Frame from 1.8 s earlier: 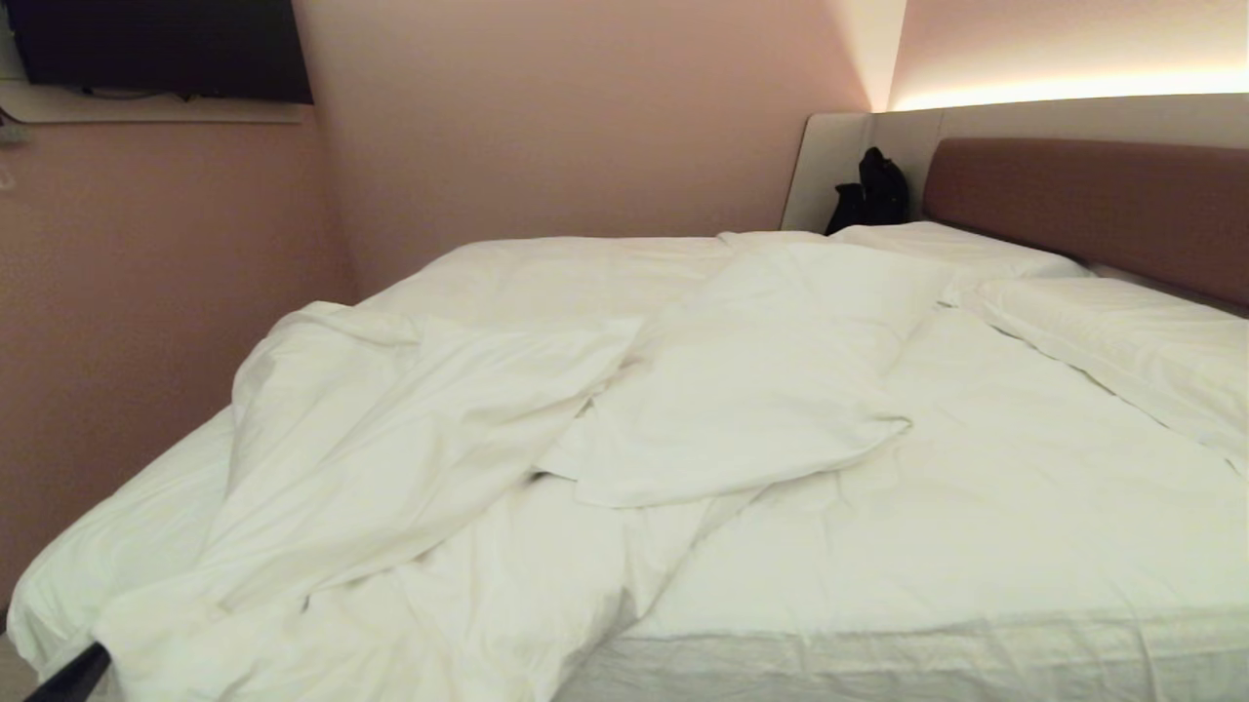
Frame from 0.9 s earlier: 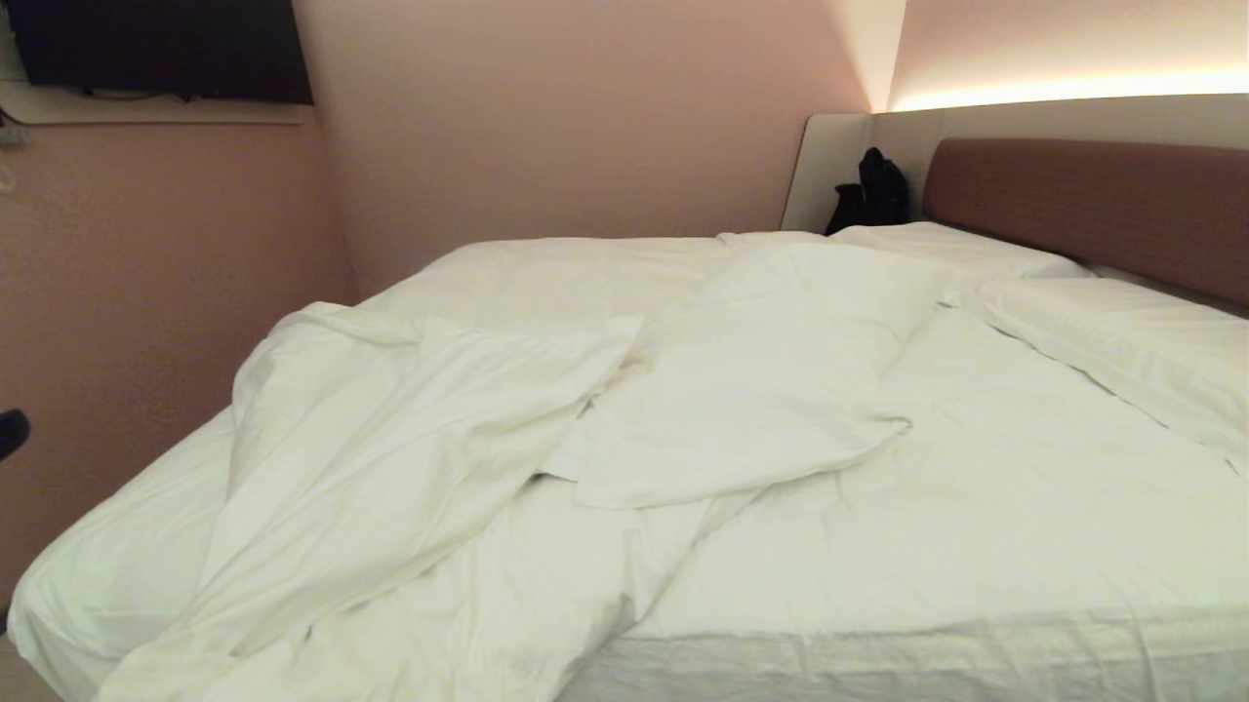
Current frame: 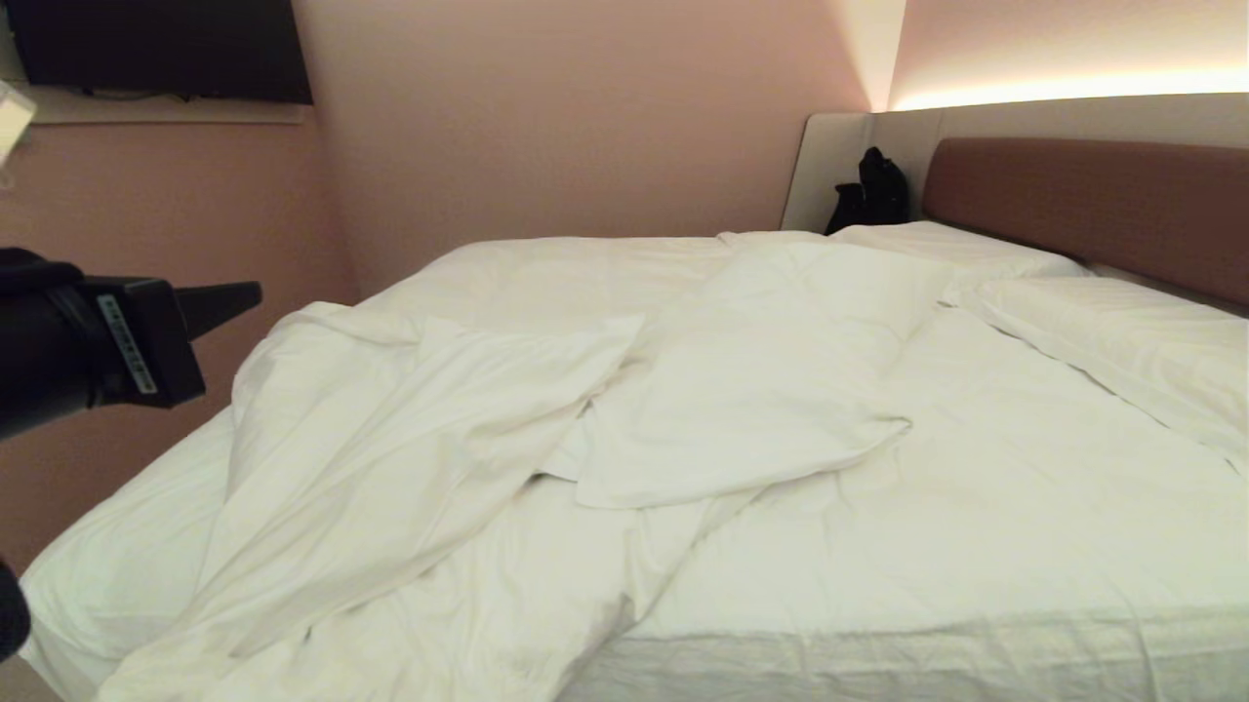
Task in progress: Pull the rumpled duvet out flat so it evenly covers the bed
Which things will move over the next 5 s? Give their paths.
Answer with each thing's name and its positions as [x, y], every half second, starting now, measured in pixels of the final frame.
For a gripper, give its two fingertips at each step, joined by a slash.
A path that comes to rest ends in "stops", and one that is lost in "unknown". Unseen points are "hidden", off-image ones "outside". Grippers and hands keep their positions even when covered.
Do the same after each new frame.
robot's left gripper: [263, 288]/[267, 288] [93, 242]/[98, 242] [84, 243]/[90, 243] [352, 250]/[356, 251] [488, 245]/[490, 246] [546, 273]/[548, 274] [590, 301]/[592, 302] [616, 333]/[617, 334] [613, 328]/[635, 341] [623, 313]/[671, 345] [603, 316]/[660, 353]

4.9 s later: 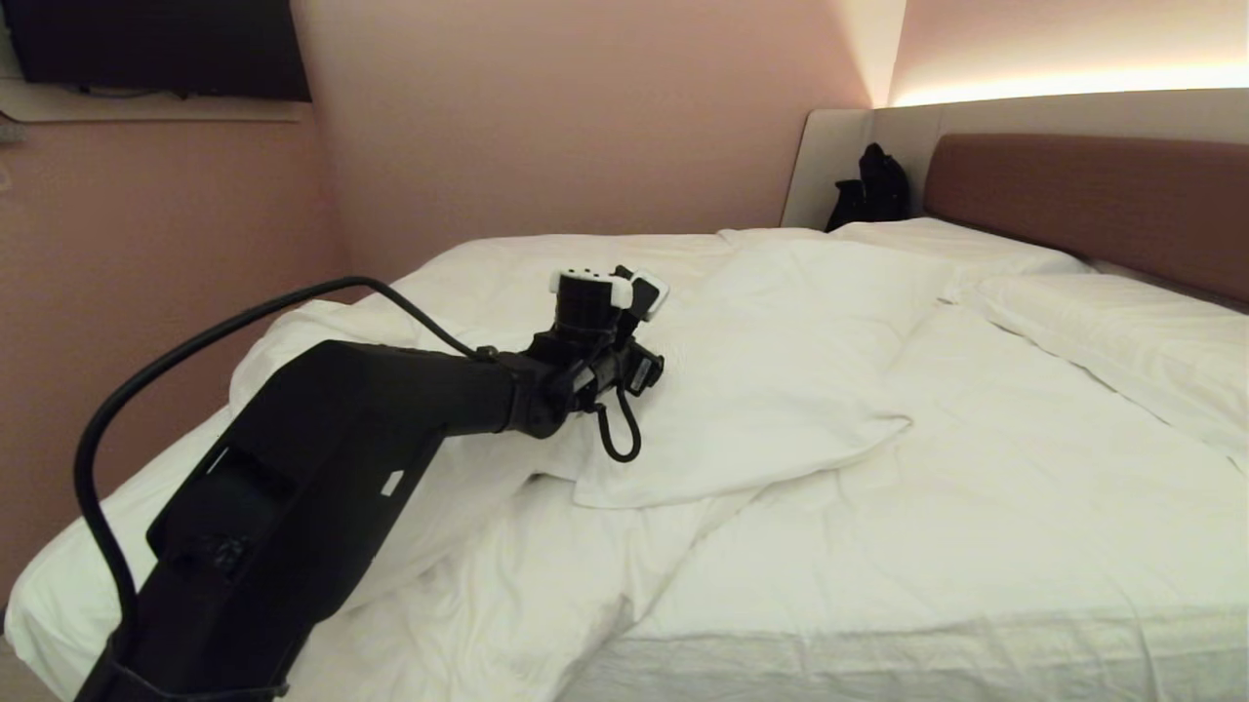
white duvet: [537, 443] [537, 443] [537, 443] [537, 443] [537, 443] [537, 443] [534, 441] [531, 439] [521, 437] [486, 430] [450, 432]
robot's left gripper: [607, 317]/[663, 354] [584, 319]/[643, 357] [569, 324]/[629, 360] [559, 313]/[620, 350] [553, 316]/[614, 352] [565, 323]/[597, 341] [576, 323]/[580, 325] [535, 280]/[538, 282] [422, 227]/[427, 229] [243, 197]/[251, 199] outside

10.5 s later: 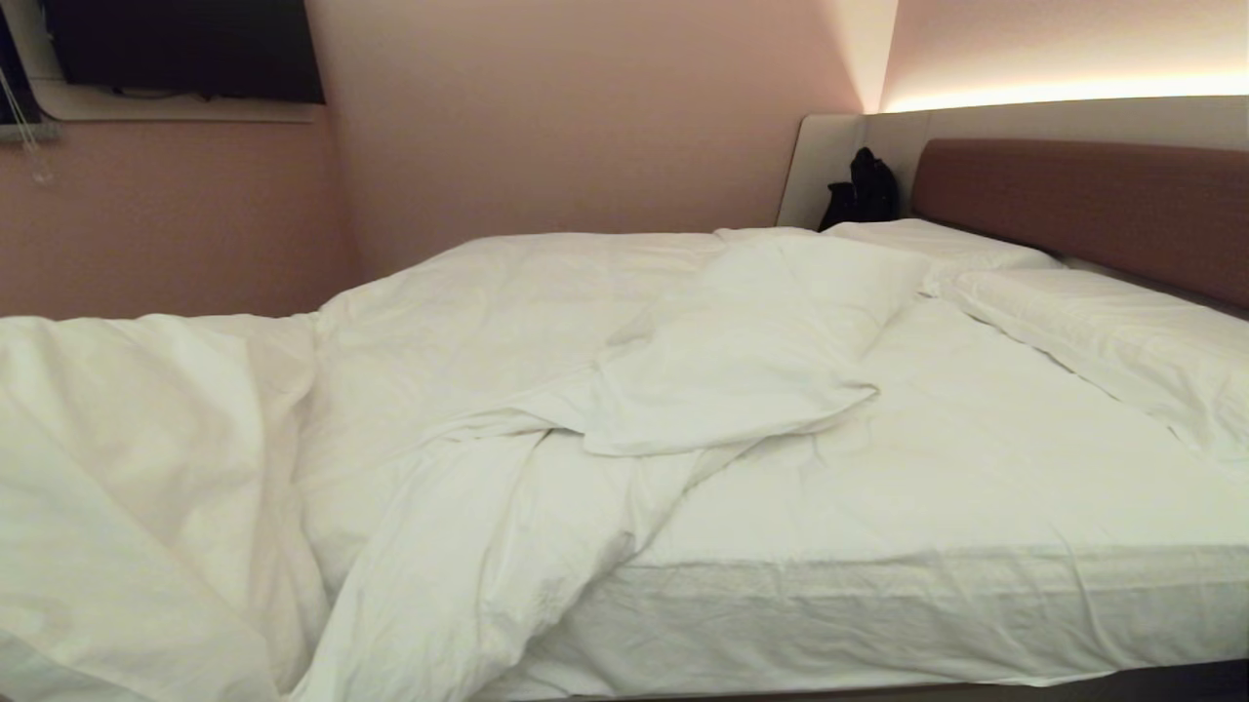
white duvet: [410, 447] [434, 452] [472, 459] [512, 467] [538, 471] [552, 473] [563, 479] [569, 482] [573, 483] stops

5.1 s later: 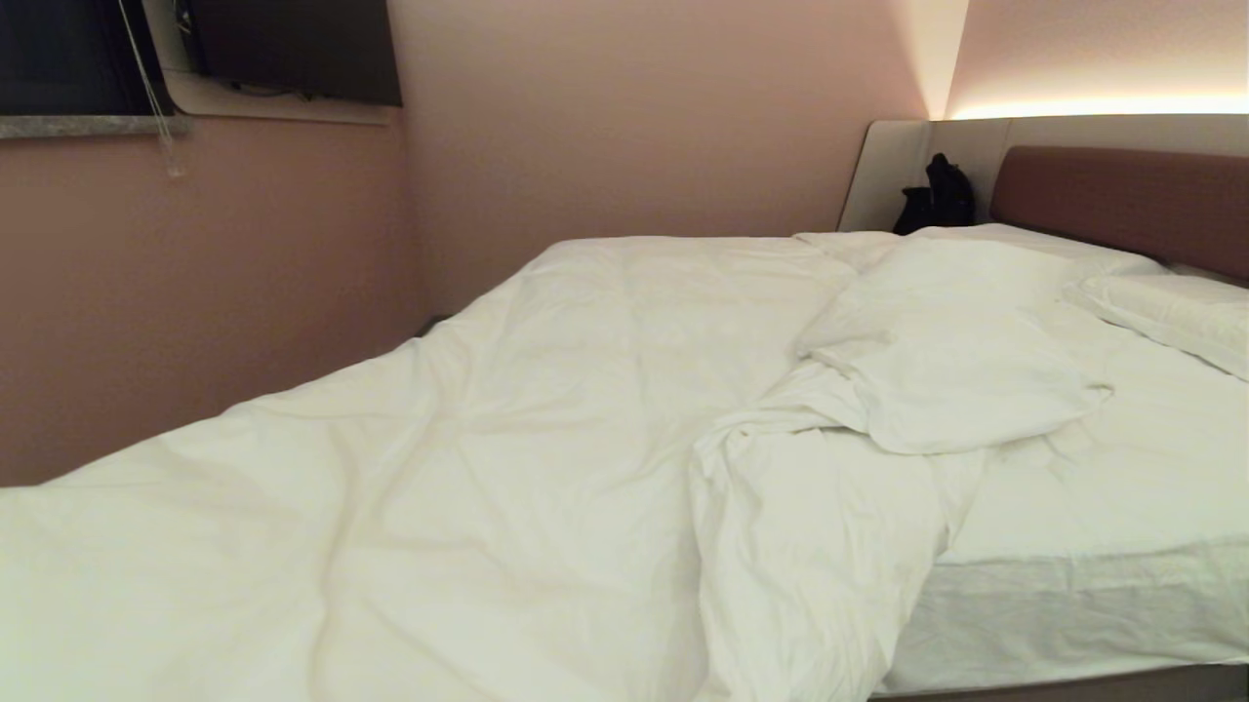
white duvet: [580, 486] [587, 487] [669, 462] stops

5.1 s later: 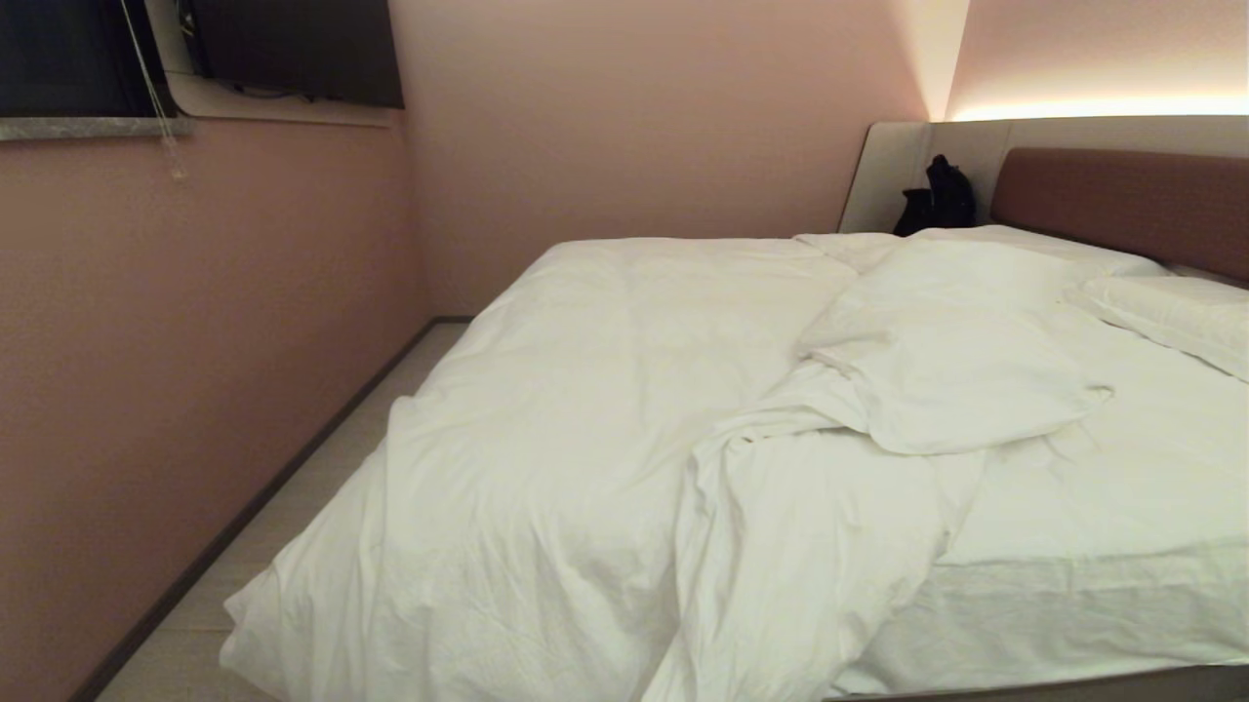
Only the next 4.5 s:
robot's left gripper: outside outside/[39, 674] outside outside outside stops

